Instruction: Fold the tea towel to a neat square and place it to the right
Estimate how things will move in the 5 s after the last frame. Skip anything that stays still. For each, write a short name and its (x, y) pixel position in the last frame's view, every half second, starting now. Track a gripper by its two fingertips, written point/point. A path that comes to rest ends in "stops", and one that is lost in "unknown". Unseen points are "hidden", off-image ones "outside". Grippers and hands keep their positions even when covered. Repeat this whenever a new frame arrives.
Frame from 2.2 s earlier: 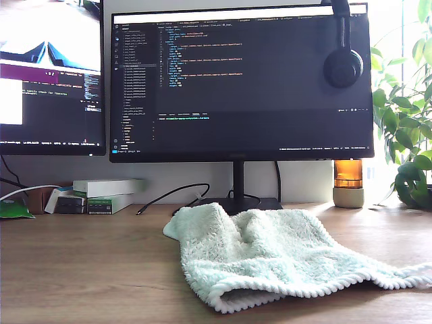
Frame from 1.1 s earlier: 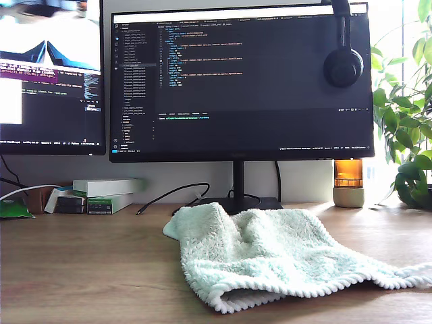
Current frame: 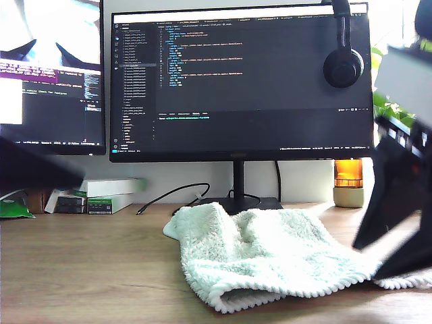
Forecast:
pale mint tea towel: (270, 257) (270, 257) (266, 242) (265, 239) (265, 239) (265, 239) (265, 239) (265, 240) (257, 223) (248, 202) (242, 178)
left gripper: (79, 186)/(83, 175) (82, 178)/(87, 165) (92, 191)/(96, 183) (115, 211)/(130, 198) (141, 221)/(164, 208) (167, 229)/(197, 217) (210, 251)/(231, 237) (224, 268)/(236, 252) (206, 225)/(215, 212) (181, 166)/(188, 158) (158, 115)/(164, 110)
right gripper: (375, 277)/(356, 247) (361, 290)/(344, 262) (317, 217)/(312, 208) (310, 200)/(306, 195) (311, 200)/(307, 195) (312, 200)/(308, 195) (312, 200)/(308, 195) (312, 200)/(308, 195) (310, 188)/(306, 183) (308, 174)/(304, 169) (303, 145)/(299, 140)

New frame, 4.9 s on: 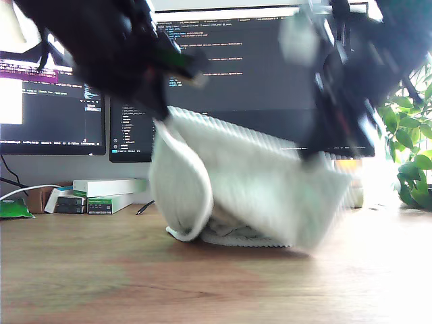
pale mint tea towel: (241, 185) (241, 151) (225, 128) (235, 132) (222, 147) (214, 148) (225, 156) (232, 200) (220, 261) (215, 285) (215, 285)
left gripper: (161, 119)/(166, 115) (152, 86)/(157, 82) (152, 21)/(157, 18) (152, 7)/(157, 5) (144, 34)/(148, 31) (146, 62)/(150, 58) (148, 85)/(153, 82) (145, 143)/(152, 139) (120, 148)/(128, 144) (116, 149)/(124, 146) (121, 156)/(128, 154)
right gripper: (306, 162)/(302, 157) (293, 80)/(289, 76) (292, 22)/(287, 19) (307, 12)/(303, 9) (280, 41)/(276, 38) (268, 56)/(264, 53) (291, 69)/(287, 65) (318, 118)/(313, 114) (345, 148)/(337, 144) (331, 155)/(324, 151) (312, 156)/(306, 152)

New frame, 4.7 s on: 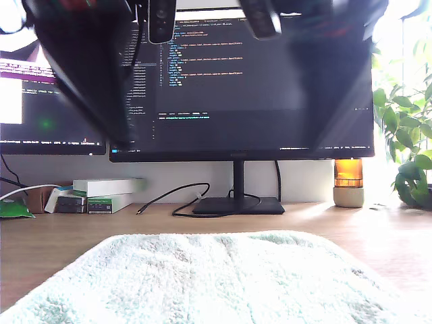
left gripper: (121, 148)/(128, 146) (121, 162)/(128, 159) (121, 175)/(128, 172) (122, 205)/(128, 201) (119, 242)/(126, 238) (121, 253)/(129, 250) (116, 247)/(123, 243) (112, 237)/(117, 233) (113, 229)/(117, 224) (103, 170)/(108, 166) (101, 132)/(105, 128)
right gripper: (315, 151)/(308, 147) (311, 159)/(305, 155) (307, 167)/(302, 163) (297, 197)/(292, 192) (289, 224)/(284, 219) (286, 240)/(281, 235) (284, 243)/(280, 239) (283, 234)/(278, 230) (282, 222)/(278, 218) (296, 170)/(292, 166) (321, 151)/(316, 145)

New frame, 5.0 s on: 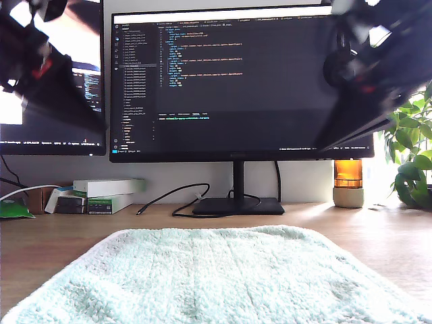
pale mint tea towel: (212, 281) (212, 281) (212, 281) (212, 281) (212, 281) (212, 281) (212, 281) (215, 280) (230, 278) (239, 264) (238, 253)
left gripper: (101, 132)/(105, 128) (92, 120)/(97, 114) (62, 150)/(76, 139) (0, 260)/(35, 234) (18, 285)/(48, 267) (36, 309)/(61, 300) (53, 323)/(70, 322) (66, 310)/(75, 308) (101, 266)/(109, 262) (146, 203)/(153, 199) (158, 174)/(165, 170)
right gripper: (321, 151)/(316, 145) (372, 137)/(367, 130) (402, 148)/(392, 138) (402, 201)/(375, 186) (388, 200)/(366, 184) (373, 198)/(357, 182) (365, 197)/(351, 181) (372, 210)/(353, 194) (372, 253)/(348, 233) (359, 282)/(336, 260) (350, 294)/(331, 267)

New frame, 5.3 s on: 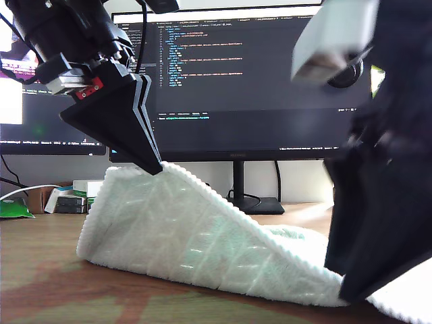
pale mint tea towel: (236, 251) (236, 252) (235, 253) (231, 252) (226, 251) (224, 252) (220, 248) (216, 248) (218, 253) (222, 259) (224, 255)
left gripper: (155, 173)/(161, 169) (155, 173)/(161, 169) (150, 176)/(157, 172) (137, 185)/(145, 180) (113, 200)/(121, 194) (83, 208)/(94, 201) (45, 211)/(60, 202) (16, 200)/(37, 190) (44, 197)/(61, 190) (93, 199)/(102, 194) (111, 186)/(118, 182)
right gripper: (347, 300)/(330, 269) (351, 311)/(338, 269) (358, 314)/(349, 272) (363, 302)/(357, 266) (389, 294)/(380, 258) (428, 289)/(418, 251) (431, 242)/(430, 216) outside outside (395, 235)/(386, 220) (348, 231)/(343, 223)

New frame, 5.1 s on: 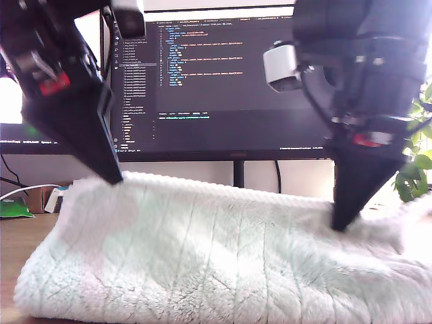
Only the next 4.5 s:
pale mint tea towel: (224, 254) (228, 264) (230, 262) (232, 272) (234, 279) stops
left gripper: (114, 184)/(121, 180) (119, 212)/(125, 208) (124, 207)/(131, 203) (125, 209)/(131, 205) (125, 206)/(131, 202) (116, 211)/(124, 205) (101, 226)/(113, 216) (85, 241)/(102, 227) (93, 249)/(111, 235) (99, 252)/(115, 240)
right gripper: (339, 230)/(334, 223) (325, 241)/(321, 235) (323, 237)/(318, 232) (316, 237)/(311, 232) (305, 221)/(300, 217) (298, 210)/(293, 206) (293, 207)/(287, 203) (288, 204)/(281, 200) (284, 202)/(278, 199) (282, 201)/(276, 198)

